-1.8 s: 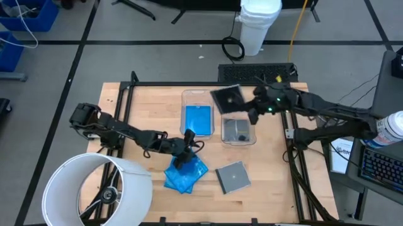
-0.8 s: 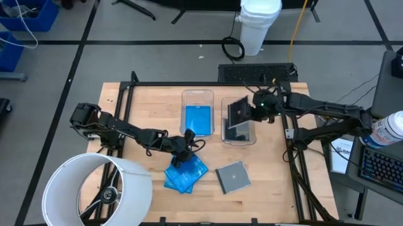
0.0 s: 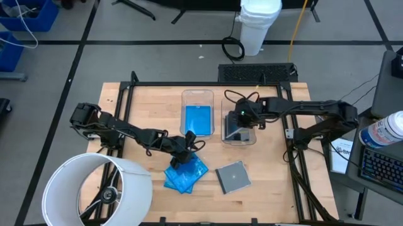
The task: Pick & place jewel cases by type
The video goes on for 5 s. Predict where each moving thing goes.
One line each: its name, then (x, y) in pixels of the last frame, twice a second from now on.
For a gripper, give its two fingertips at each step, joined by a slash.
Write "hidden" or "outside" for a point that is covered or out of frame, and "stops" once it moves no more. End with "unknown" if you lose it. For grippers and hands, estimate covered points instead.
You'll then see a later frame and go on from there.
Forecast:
black CD jewel case: (235, 124) (232, 124) (227, 127) (229, 129) stops
clear plastic bin with black cases: (239, 121) (239, 121) (230, 123) stops
robot's left gripper: (200, 150)/(195, 157) (199, 150)/(194, 158) (199, 150)/(194, 158) (199, 150)/(194, 158) (199, 150)/(194, 158) (200, 150)/(195, 158) (204, 139)/(200, 147) (198, 127)/(197, 128) (187, 132)/(187, 132) (172, 133)/(172, 133) (169, 138)/(169, 138)
robot's right gripper: (237, 125)/(237, 125) (233, 125)/(234, 126) (233, 131)/(234, 131) (236, 133)/(240, 134) (235, 137)/(239, 137) (239, 134)/(242, 135) (233, 113)/(234, 110) (235, 108)/(236, 106) (236, 118)/(236, 118) (240, 133)/(240, 133) (223, 154)/(223, 154)

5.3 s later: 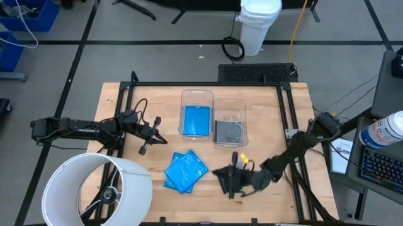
robot's left gripper: (169, 143)/(168, 144) (166, 153)/(165, 154) (168, 152)/(167, 153) (168, 153)/(168, 154) (167, 156)/(167, 157) (167, 155)/(167, 156) (165, 157)/(164, 158) (169, 158)/(169, 158) (174, 162)/(174, 162) stops
robot's right gripper: (212, 172)/(212, 172) (205, 187)/(205, 187) (201, 180)/(201, 179) (201, 183)/(201, 183) (204, 181)/(204, 181) (204, 178)/(207, 176) (204, 174)/(212, 169) (203, 173)/(211, 168) (205, 172)/(213, 167) (203, 172)/(210, 168) (201, 169)/(208, 166)

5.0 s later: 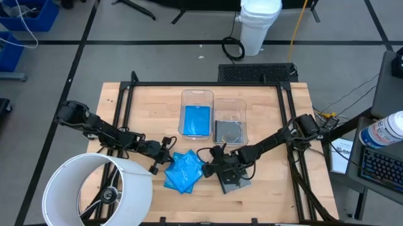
black CD jewel case: (233, 178) (233, 178) (232, 178) (231, 178) (230, 178) (230, 178) (229, 179) (228, 179) (228, 180) (226, 180) (224, 180)
robot's left gripper: (175, 162)/(174, 162) (175, 161)/(175, 162) (176, 161)/(175, 162) (176, 161)/(175, 162) (176, 159)/(176, 160) (165, 160)/(165, 161) (164, 167)/(163, 168) (164, 168)/(164, 169) (165, 171)/(165, 172) stops
robot's right gripper: (201, 169)/(208, 166) (202, 173)/(209, 170) (201, 173)/(208, 171) (197, 173)/(203, 171) (196, 173)/(202, 170) (197, 173)/(202, 170) (200, 174)/(205, 171) (199, 176)/(204, 174) (199, 176)/(204, 174) (200, 177)/(205, 175) (196, 176)/(200, 174)

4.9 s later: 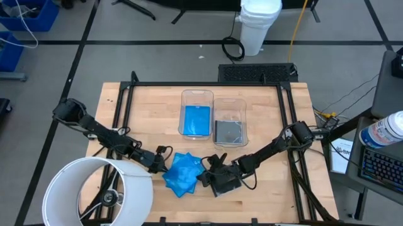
blue plastic case: (184, 175) (183, 175) (183, 176) (186, 183) (197, 146) (201, 105) (198, 110) (196, 114) (195, 117) stops
robot's left gripper: (168, 172)/(167, 173) (168, 171)/(168, 173) (171, 170)/(170, 171) (171, 162)/(171, 163) (170, 157)/(169, 158) (170, 156)/(170, 157) stops
robot's right gripper: (196, 177)/(200, 174) (195, 176)/(198, 175) (195, 178)/(196, 177) (199, 181)/(200, 180) (213, 146)/(213, 144) (214, 102)/(214, 102) (204, 105)/(205, 104) (204, 106)/(205, 105) (203, 113)/(204, 113) (207, 110)/(210, 106) (205, 111)/(209, 103)

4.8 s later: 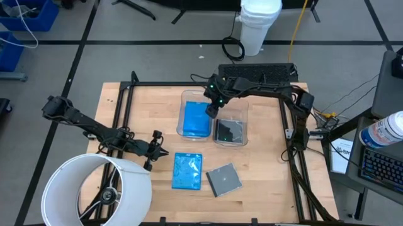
robot's left gripper: (170, 153)/(169, 154) (171, 151)/(171, 152) (184, 159)/(184, 160) (206, 183)/(205, 184) (212, 171)/(207, 177) (210, 172)/(204, 180) (213, 171)/(206, 179) (215, 170)/(209, 178) (216, 169)/(210, 176) stops
robot's right gripper: (206, 112)/(210, 105) (211, 109)/(213, 103) (227, 148)/(227, 148) (234, 174)/(234, 174) (239, 166)/(239, 166) (235, 167)/(235, 167) (232, 169)/(232, 169) stops

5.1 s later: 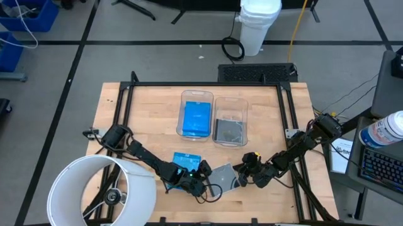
white lamp shade: (101, 193) (101, 193) (101, 193) (101, 193) (101, 193) (101, 193) (100, 198) (99, 203) stops
robot's left gripper: (216, 166)/(210, 172) (216, 165)/(210, 171) (215, 168)/(209, 174) (214, 167)/(208, 174) (213, 167)/(207, 173) (215, 178)/(209, 187) (215, 185)/(210, 195) (218, 189)/(213, 199) (218, 186)/(214, 196) (216, 183)/(211, 192) (217, 180)/(213, 189)
robot's right gripper: (232, 168)/(232, 168) (232, 168)/(232, 168) (233, 168)/(233, 168) (233, 168)/(233, 168) (236, 164)/(236, 164) (234, 157)/(234, 157) (234, 158)/(234, 158) (234, 158)/(234, 158) (229, 160)/(229, 160) (228, 161)/(228, 161) (229, 163)/(229, 163)

